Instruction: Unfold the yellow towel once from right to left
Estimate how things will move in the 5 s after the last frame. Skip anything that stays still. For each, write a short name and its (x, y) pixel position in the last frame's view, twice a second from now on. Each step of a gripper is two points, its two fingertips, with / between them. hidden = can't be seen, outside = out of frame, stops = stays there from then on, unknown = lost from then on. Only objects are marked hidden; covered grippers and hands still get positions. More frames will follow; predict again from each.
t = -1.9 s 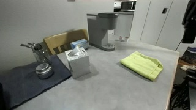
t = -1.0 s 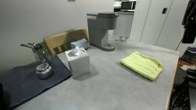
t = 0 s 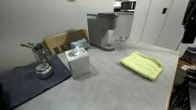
gripper: (186, 42)/outside (186, 42)/outside (186, 42)/outside (168, 34)/(176, 44) (162, 32)/(166, 41) (162, 32)/(166, 41) (158, 30)/(160, 38) (156, 27)/(155, 33) (158, 25)/(155, 31) stops

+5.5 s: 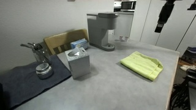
gripper: (158, 27)/(157, 32) (158, 34)/(158, 39) (156, 40)/(158, 45) (154, 41)/(154, 46) (154, 44)/(152, 48) (153, 47)/(150, 51) (153, 49)/(149, 53) (154, 53)/(149, 56) (154, 55)/(150, 59) (154, 57)/(151, 60) (154, 58)/(152, 61)

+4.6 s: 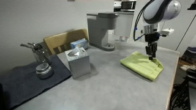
yellow towel: (142, 65) (142, 65) (142, 65) (142, 65) (142, 65) (143, 64) (143, 63) (145, 64) (146, 65) (146, 66) (146, 68)
gripper: (154, 58)/(151, 60) (154, 58)/(152, 61) (154, 60)/(153, 61) (153, 60)/(153, 61) (152, 59)/(152, 59) (150, 54)/(150, 54) (153, 55)/(153, 55) (156, 58)/(156, 58) (154, 58)/(154, 58) (154, 59)/(154, 59) (157, 64)/(157, 64)

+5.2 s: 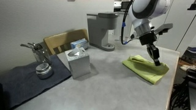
yellow towel: (146, 68) (146, 68) (146, 68) (145, 68) (144, 69) (142, 70) (141, 71) (139, 73) (135, 81) stops
gripper: (158, 65)/(158, 65) (156, 63)/(156, 63) (153, 60)/(153, 60) (153, 64)/(153, 64) (154, 68)/(154, 68) (149, 70)/(149, 70) (137, 71)/(137, 72) (133, 79)/(133, 80) (130, 83)/(129, 85) (131, 79)/(128, 86) (145, 61)/(141, 68)

